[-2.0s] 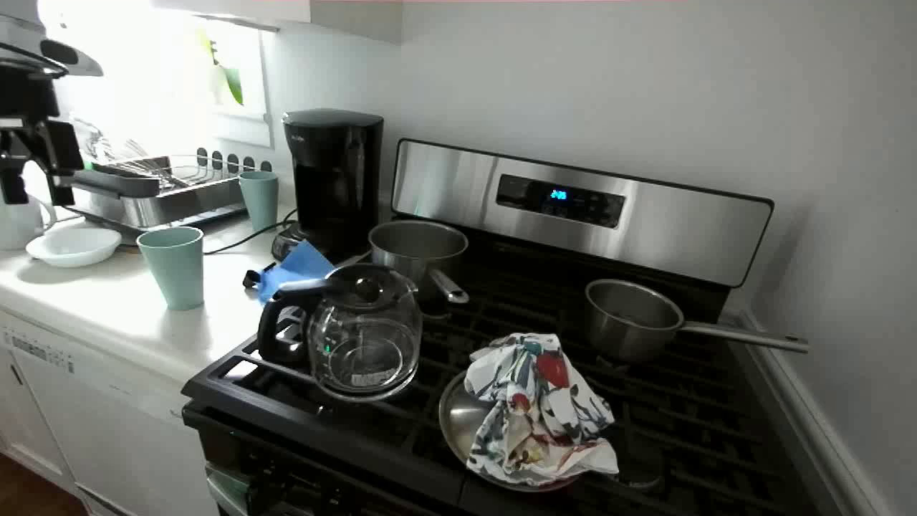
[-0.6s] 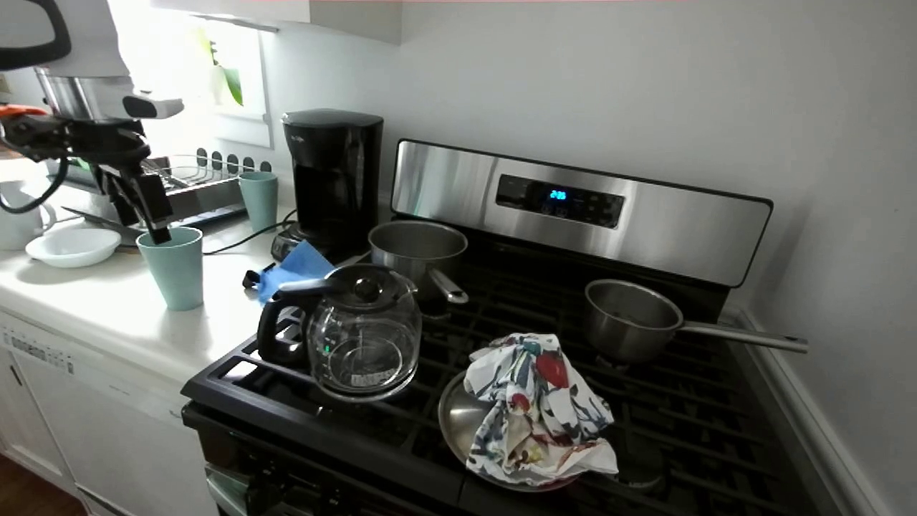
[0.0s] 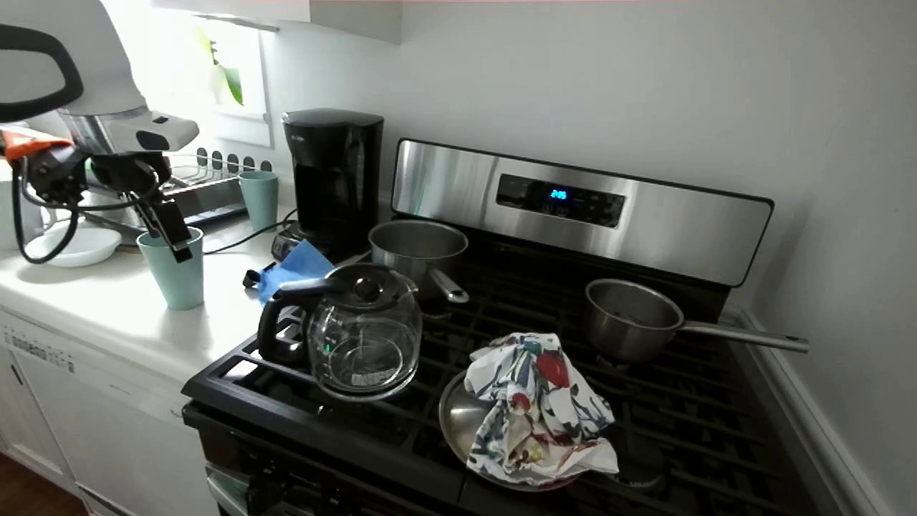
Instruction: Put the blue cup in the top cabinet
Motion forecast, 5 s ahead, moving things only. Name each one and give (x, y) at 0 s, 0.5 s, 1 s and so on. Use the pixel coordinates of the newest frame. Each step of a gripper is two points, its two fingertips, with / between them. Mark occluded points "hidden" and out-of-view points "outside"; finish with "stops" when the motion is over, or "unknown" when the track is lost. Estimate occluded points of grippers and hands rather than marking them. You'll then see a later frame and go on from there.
light blue cup: (175, 267) (175, 267) (175, 266) (171, 246) (163, 190) (168, 130) (173, 69) (176, 29) hidden hidden hidden
gripper: (185, 261)/(161, 238) (191, 263)/(175, 243) (185, 271)/(181, 265) (185, 255)/(184, 253) (164, 169)/(163, 168) (140, 98)/(139, 97) (157, 72)/(155, 71) outside outside outside outside

